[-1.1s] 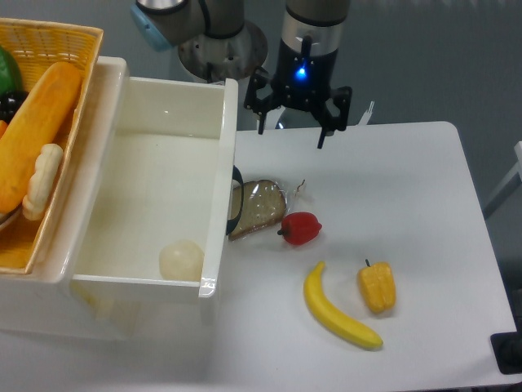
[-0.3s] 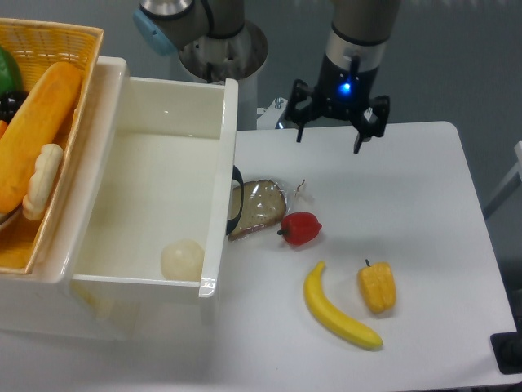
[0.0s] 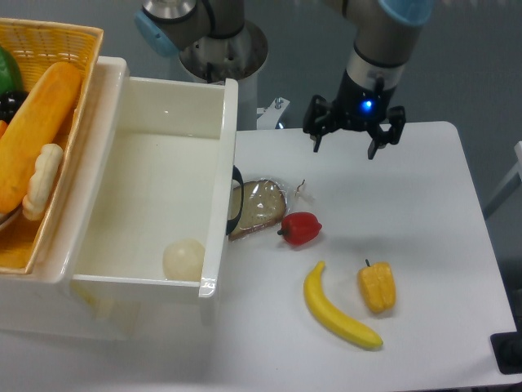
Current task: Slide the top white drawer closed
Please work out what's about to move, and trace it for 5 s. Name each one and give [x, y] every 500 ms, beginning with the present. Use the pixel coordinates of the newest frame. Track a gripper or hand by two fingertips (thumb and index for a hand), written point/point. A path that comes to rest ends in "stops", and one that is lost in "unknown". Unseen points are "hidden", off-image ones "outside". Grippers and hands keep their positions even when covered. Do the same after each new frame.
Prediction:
white drawer with black handle: [153, 193] [153, 193] [153, 193] [153, 193] [153, 193] [153, 192] [151, 191] [141, 192] [129, 192] [117, 192] [104, 191]
pale cream ball: [184, 260] [183, 260] [183, 260] [183, 260] [183, 260] [183, 259] [182, 258] [170, 259] [155, 259] [141, 259] [127, 258]
gripper: [366, 154]/[316, 147] [379, 178]/[332, 175] [359, 207]/[315, 203] [331, 223]/[289, 219] [305, 232]/[263, 226] [293, 236]/[251, 230] [289, 236]/[246, 229] [282, 237]/[239, 229] [269, 238]/[225, 228] [258, 238]/[213, 227] [243, 237]/[198, 224]

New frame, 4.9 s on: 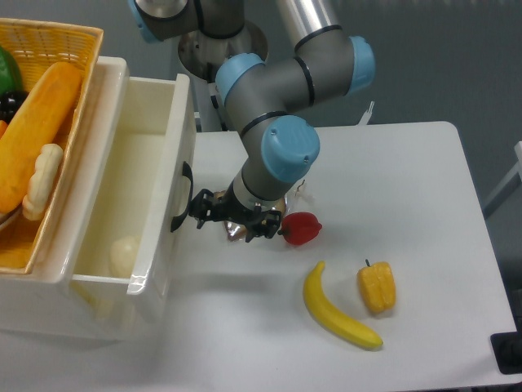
white drawer with black handle: [106, 191] [92, 189] [80, 188] [73, 188] [67, 187] [62, 187] [62, 187] [62, 187] [62, 187] [68, 187] [75, 188]
pale cream ball: [130, 258] [110, 256] [105, 255] hidden hidden hidden hidden hidden hidden hidden hidden
human hand: outside outside outside outside outside outside outside outside outside [137, 270]/[143, 247] [146, 228]/[144, 203]
gripper: [246, 236]/[201, 224] [231, 234]/[186, 220] [220, 234]/[174, 218] [211, 234]/[165, 217] [205, 234]/[159, 216] [200, 234]/[154, 217] [202, 235]/[156, 217] [272, 235]/[223, 221] [349, 210]/[305, 186] [424, 165]/[380, 141] [438, 138]/[396, 113]

